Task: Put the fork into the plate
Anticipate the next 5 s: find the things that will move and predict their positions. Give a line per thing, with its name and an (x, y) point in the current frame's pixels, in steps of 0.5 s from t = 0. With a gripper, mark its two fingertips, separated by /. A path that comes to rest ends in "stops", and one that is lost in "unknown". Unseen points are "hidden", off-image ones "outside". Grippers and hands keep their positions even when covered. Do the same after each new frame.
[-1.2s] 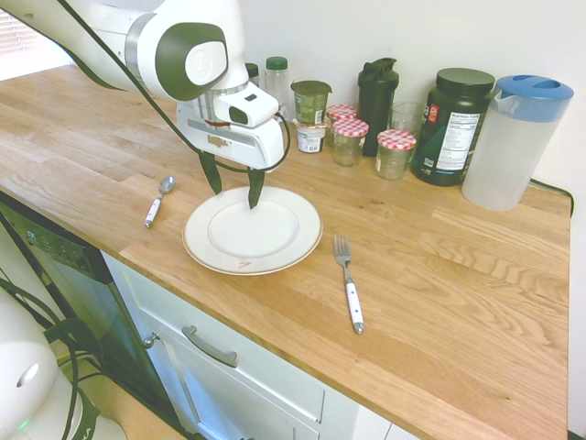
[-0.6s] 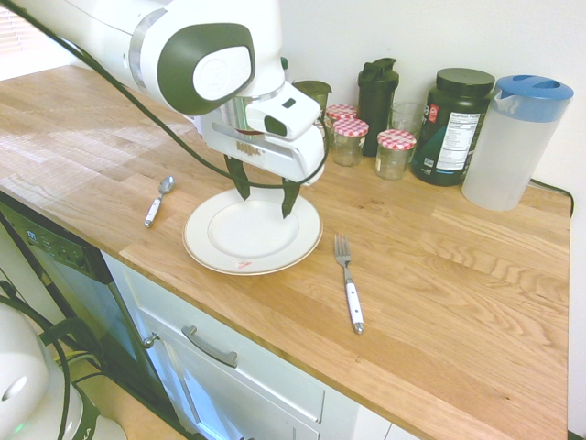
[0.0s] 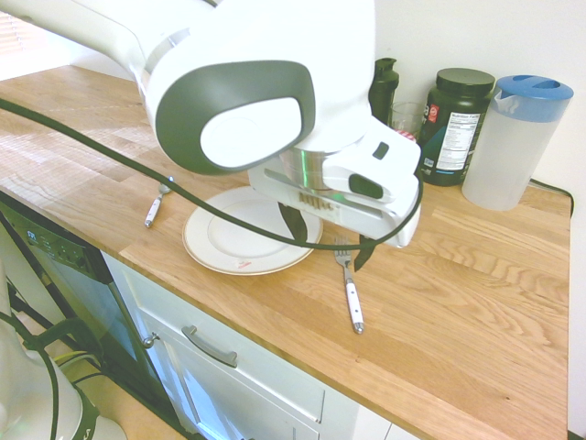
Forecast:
fork with white handle: (349, 282) (349, 282) (349, 282) (349, 282) (349, 282) (349, 282) (353, 282) (356, 280) (358, 277) (340, 257) (303, 212)
robot gripper: (304, 247)/(355, 271) (318, 265)/(371, 286) (329, 281)/(384, 299) (324, 286)/(378, 303) (326, 289)/(375, 305) (332, 291)/(370, 303) (344, 294)/(359, 300) (348, 293)/(358, 297) (350, 291)/(360, 295) (333, 269)/(343, 272) (295, 222)/(305, 224)

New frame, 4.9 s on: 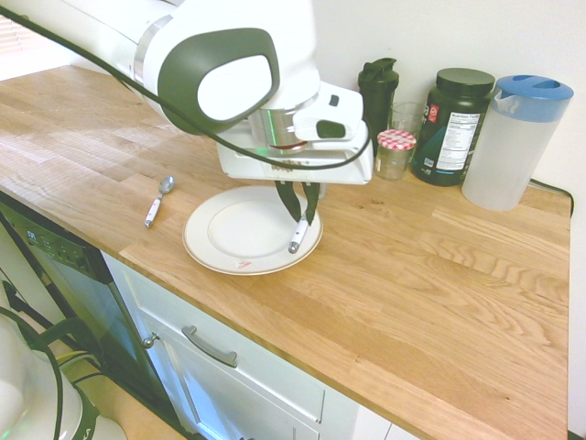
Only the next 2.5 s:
fork with white handle: (308, 214) (272, 205) (270, 209) (271, 214) (273, 220) (271, 225)
robot gripper: (299, 223)/(309, 225) (264, 214)/(274, 216) (263, 219)/(273, 220) (263, 224)/(273, 226) (264, 230)/(274, 231) (262, 234)/(279, 234)

